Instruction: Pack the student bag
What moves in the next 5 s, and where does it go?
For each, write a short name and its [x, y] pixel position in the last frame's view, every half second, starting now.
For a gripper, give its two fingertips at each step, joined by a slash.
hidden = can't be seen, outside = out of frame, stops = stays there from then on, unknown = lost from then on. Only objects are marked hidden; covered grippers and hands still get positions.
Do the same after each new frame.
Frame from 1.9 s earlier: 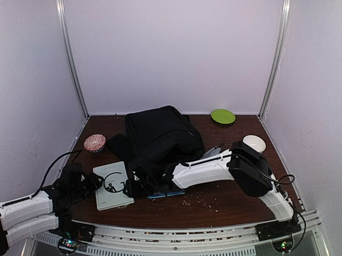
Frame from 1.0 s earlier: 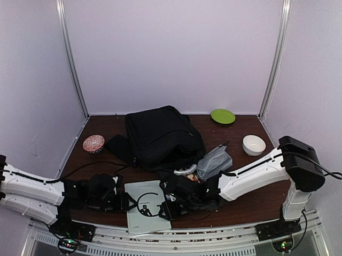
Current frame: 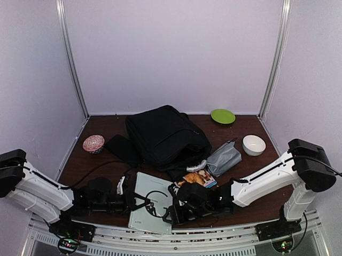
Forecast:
white book with large G: [152, 203] [125, 194] [121, 137] [146, 113] [164, 94] [158, 95] [158, 96] [161, 96] [185, 105] [240, 115] [238, 133]
robot's left gripper: [148, 203]/[149, 202] [119, 193]/[121, 192] [113, 140]/[115, 139] [148, 100]/[149, 98] [156, 95]/[155, 93] [150, 96]/[149, 94] [150, 96]/[149, 94] [153, 98]/[152, 96] [150, 112]/[149, 100] [148, 127]/[169, 139] [167, 139]/[179, 159]
robot's right gripper: [163, 220]/[171, 218] [158, 203]/[170, 198] [168, 160]/[179, 161] [180, 145]/[183, 149] [179, 131]/[180, 137] [175, 127]/[176, 132] [170, 118]/[170, 123] [167, 118]/[167, 120] [185, 122]/[187, 123] [244, 144]/[247, 144] [245, 163]/[248, 163]

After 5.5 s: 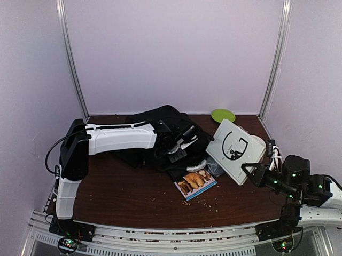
white book with large G: [235, 151] [222, 160] [215, 163] [208, 161] [203, 156] [193, 155] [188, 155] [174, 153] [172, 153] [174, 155] [171, 154]
black backpack: [169, 140] [170, 143] [170, 144] [170, 145] [170, 146] [170, 149] [170, 150] [166, 152] [167, 152] stops
robot's left gripper: [171, 143]/[177, 154] [171, 128]/[171, 129] [172, 128]/[173, 129] [174, 129]/[175, 129] [174, 128]/[175, 128] [172, 129]/[173, 129] [171, 130]/[172, 131] [168, 134]/[169, 134] [167, 129]/[168, 129] [177, 131]/[177, 131] [179, 137]/[179, 137]
robot's right gripper: [244, 165]/[246, 166] [235, 172]/[236, 173] [224, 177]/[225, 178] [215, 168]/[216, 170] [210, 165]/[211, 167] [199, 162]/[200, 164] [194, 162]/[195, 165] [176, 159]/[176, 162] [175, 159]/[176, 162] [182, 167]/[183, 170] [175, 161]/[176, 164]

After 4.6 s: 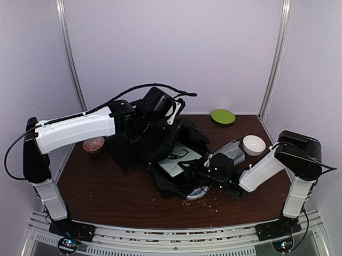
white book with large G: [175, 156] [170, 153] [166, 150] [166, 151] [168, 152] [170, 153] [170, 153] [170, 153] [168, 149] [166, 145] [163, 141]
black backpack: [169, 150] [169, 151] [169, 151] [170, 150] [170, 149] [171, 149] [171, 148] [171, 148] [171, 146] [171, 144] [170, 142]
robot's left gripper: [177, 134]/[178, 134] [181, 139]/[182, 139] [183, 141]/[183, 141] [182, 141]/[183, 141] [181, 136]/[181, 136] [179, 130]/[179, 130] [180, 128]/[180, 128] [180, 129]/[181, 129] [179, 130]/[179, 130] [173, 122]/[174, 122] [165, 113]/[166, 114]
robot's right gripper: [179, 164]/[179, 167] [173, 160]/[173, 163] [168, 157]/[169, 159] [169, 157]/[171, 163] [174, 153]/[179, 164] [178, 155]/[186, 166] [177, 153]/[188, 162] [180, 165]/[185, 169] [173, 163]/[177, 167] [179, 151]/[189, 158] [216, 164]/[227, 167]

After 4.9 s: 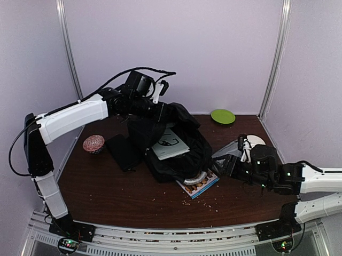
dog picture book: [192, 178] [192, 178] [192, 178] [188, 180] [187, 179] [187, 179] [186, 181] [189, 189] [191, 197] stops
robot's left gripper: [166, 114]/[167, 114] [158, 115]/[160, 115] [140, 122]/[159, 124] [136, 131]/[155, 134] [139, 158]/[158, 164] [146, 166]/[164, 170] [149, 169]/[167, 173] [149, 169]/[167, 173] [149, 170]/[167, 174] [153, 178]/[169, 182] [163, 191]/[168, 192]
robot's right gripper: [213, 161]/[223, 164] [216, 176]/[227, 178] [210, 174]/[221, 177] [206, 175]/[214, 178] [204, 187]/[213, 189] [199, 187]/[208, 190] [201, 194]/[201, 194] [207, 191]/[207, 191] [213, 210]/[215, 210] [211, 199]/[220, 201] [202, 198]/[211, 200]

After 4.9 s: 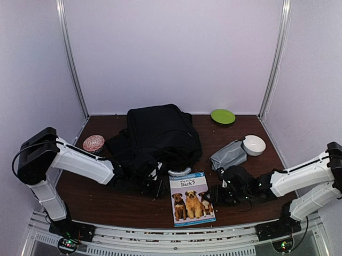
dog picture book: [192, 198] [189, 198] [195, 196] [204, 186] [199, 170] [193, 165] [177, 141] [156, 104] [163, 105] [172, 108] [195, 113]
robot's left gripper: [163, 191]/[169, 192] [169, 191]/[169, 191] [169, 191]/[170, 192] [150, 165]/[167, 167] [160, 146]/[170, 149] [172, 153]/[175, 155] [166, 138]/[166, 138] [134, 94]/[134, 94] [149, 102]/[149, 102] [151, 101]/[151, 101] [148, 117]/[157, 110]
robot's right gripper: [202, 198]/[212, 199] [198, 199]/[205, 202] [200, 198]/[201, 199] [223, 183]/[223, 183] [219, 171]/[219, 170] [211, 173]/[211, 172] [215, 158]/[217, 153] [211, 152]/[211, 155] [198, 132]/[196, 137] [199, 126]/[197, 129] [216, 125]/[216, 125]

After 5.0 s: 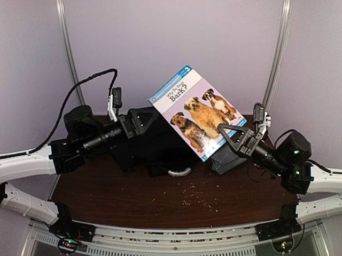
dog picture book: [197, 113] [224, 156] [224, 157] [222, 154] [207, 170] [198, 174] [199, 160] [181, 155] [176, 147] [172, 144] [168, 145]
robot's left gripper: [147, 118]/[157, 112] [143, 145]/[159, 164] [153, 140]/[164, 159] [157, 140]/[159, 145] [163, 124]/[164, 124] [166, 127]/[166, 127] [164, 127]/[165, 127] [166, 127]/[167, 127] [166, 127]/[167, 127] [169, 129]/[170, 129] [171, 131]/[172, 131]
robot's right gripper: [219, 126]/[219, 126] [236, 165]/[236, 165] [236, 166]/[236, 166] [241, 158]/[241, 158] [221, 180]/[221, 180] [212, 178]/[212, 178] [213, 167]/[213, 167] [192, 161]/[192, 161] [186, 152]/[186, 152] [181, 147]/[181, 148] [176, 147]/[177, 152]

